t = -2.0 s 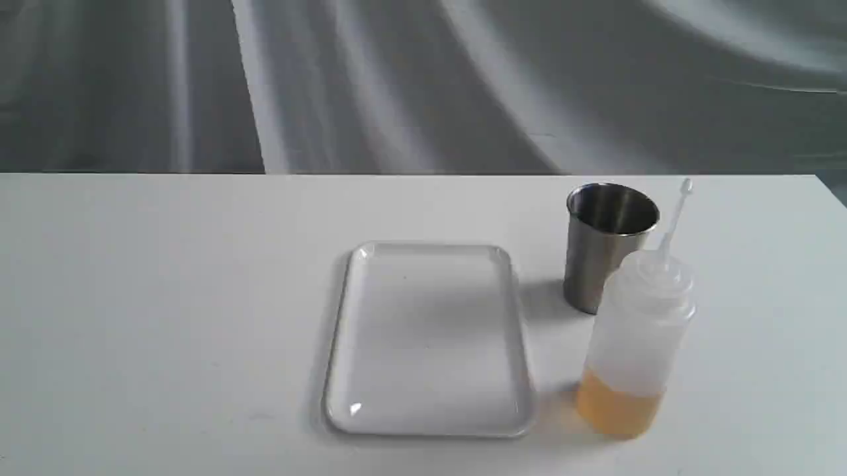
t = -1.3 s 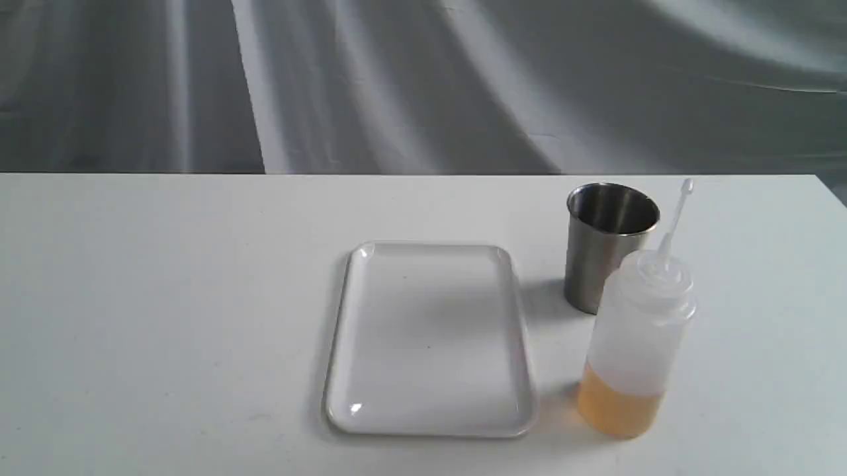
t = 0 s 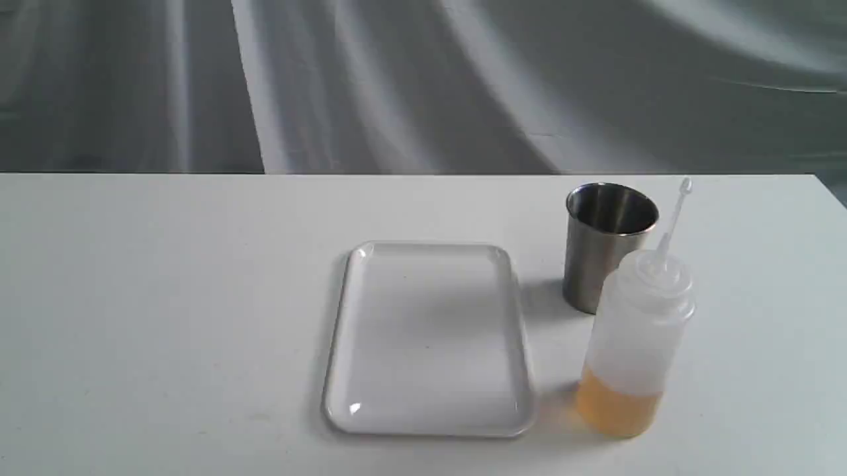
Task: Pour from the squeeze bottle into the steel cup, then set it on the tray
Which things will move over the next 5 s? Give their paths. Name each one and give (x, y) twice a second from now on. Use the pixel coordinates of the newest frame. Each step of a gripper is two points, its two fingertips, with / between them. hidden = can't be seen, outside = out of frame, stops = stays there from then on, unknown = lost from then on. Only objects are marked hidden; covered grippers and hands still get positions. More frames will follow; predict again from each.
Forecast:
robot's right gripper: outside outside (779, 251)/(779, 251) (692, 406)/(692, 406) (682, 402)/(682, 402) (677, 405)/(677, 405) (656, 422)/(697, 409) (620, 434)/(728, 397) (616, 434)/(722, 398) (608, 425)/(714, 393) (589, 395)/(691, 370)

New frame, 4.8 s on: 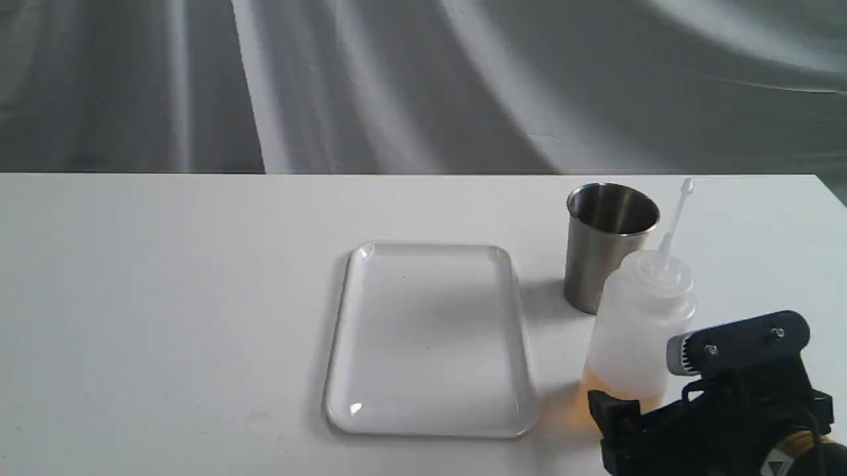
translucent squeeze bottle with amber liquid: (637, 341) (637, 341) (637, 341) (633, 342) (635, 354) (670, 331) (797, 308) hidden hidden (844, 99) (824, 125)
robot's right gripper: (597, 403)/(702, 376) (571, 374)/(671, 352) (573, 372)/(672, 353) (588, 365)/(660, 352) (593, 379)/(666, 364) (612, 358)/(691, 343) (744, 327)/(840, 327) outside outside outside (837, 189)/outside

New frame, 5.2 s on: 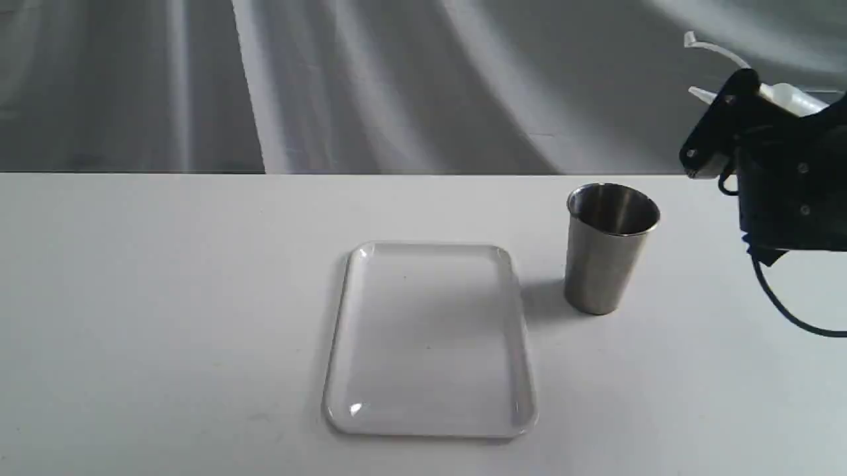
translucent squeeze bottle with amber liquid: (810, 143) (771, 153) (759, 143) (753, 142) (749, 144) (751, 145) (756, 147) stops
robot's right gripper: (817, 195)/outside (790, 197)/(830, 125) (781, 189)/(814, 117) (783, 188)/(816, 115) (770, 190)/(803, 119) (779, 191)/(794, 116) (808, 181)/(805, 104) (825, 172)/(806, 96) (841, 162)/(810, 90) stops

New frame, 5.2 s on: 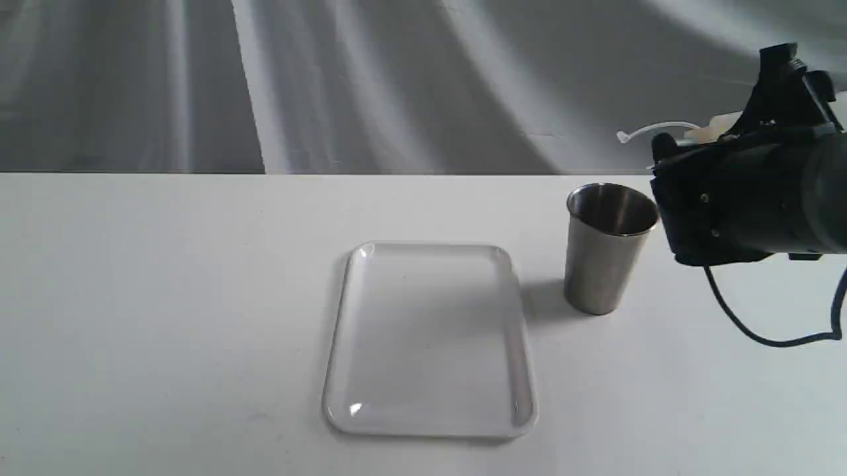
translucent squeeze bottle with amber liquid: (760, 145) (776, 137) (789, 132) (807, 104) hidden hidden (605, 16) (510, 97) (416, 189) (418, 240) (420, 282)
robot's right gripper: (832, 170)/(823, 92) (807, 174)/outside (786, 171)/outside (768, 157)/outside (827, 72)/outside outside (612, 16)/(708, 6) (449, 122)/(520, 96) (385, 242)/(444, 212) (392, 297)/(448, 267) (390, 310)/(446, 282)

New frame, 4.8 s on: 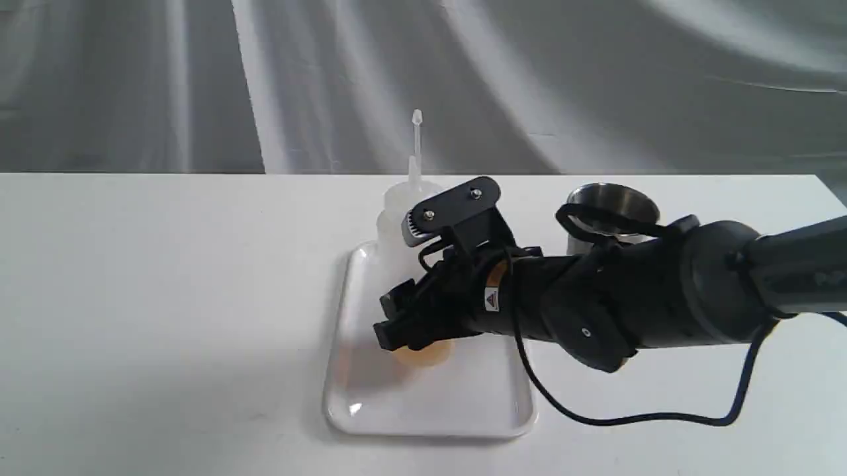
translucent squeeze bottle with amber liquid: (420, 271) (420, 284) (421, 287) (422, 291) stops
robot's right gripper: (389, 305)/(446, 277) (390, 311)/(446, 283) (395, 319)/(451, 291) (395, 320)/(451, 291) (374, 347)/(458, 297) (393, 299)/(484, 239) (509, 295)/(626, 229) (729, 340)/(756, 327) (778, 320)/(779, 320) (829, 406)/(830, 406) outside

